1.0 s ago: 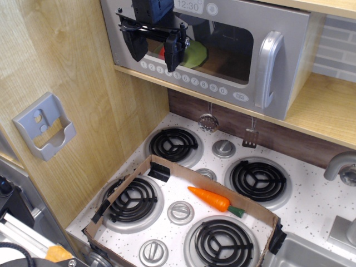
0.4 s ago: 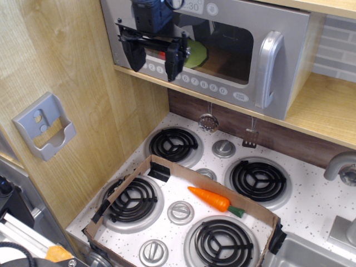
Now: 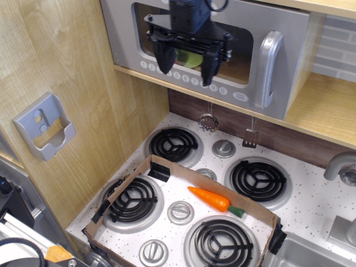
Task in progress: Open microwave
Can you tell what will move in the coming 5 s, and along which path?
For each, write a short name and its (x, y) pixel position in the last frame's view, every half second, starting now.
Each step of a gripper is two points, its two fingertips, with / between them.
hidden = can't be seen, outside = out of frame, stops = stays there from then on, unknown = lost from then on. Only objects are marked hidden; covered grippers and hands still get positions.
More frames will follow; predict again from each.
gray microwave door: (205, 50) (205, 50) (205, 50) (205, 50) (204, 51) (197, 60) (190, 65) (192, 63) (191, 64) (184, 69) (150, 84)
black two-finger gripper: (165, 74)/(206, 86) (203, 76)/(249, 90) (225, 82)/(269, 93) (235, 76)/(274, 87) (248, 81)/(269, 86) (216, 114)/(253, 118) (202, 159)/(257, 155) (294, 150)/(348, 156) (294, 117)/(339, 128) (251, 107)/(297, 120) (183, 113)/(231, 124)

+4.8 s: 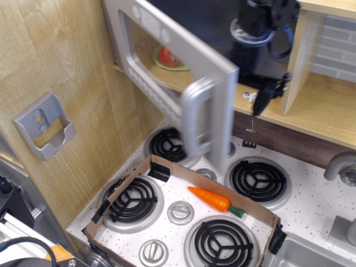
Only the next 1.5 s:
gray microwave door: (172, 75) (119, 94) (81, 95) (51, 96)
black two-finger gripper: (210, 103)/(255, 116) (153, 123)/(203, 133) (136, 126)/(186, 134) (123, 129)/(172, 135)

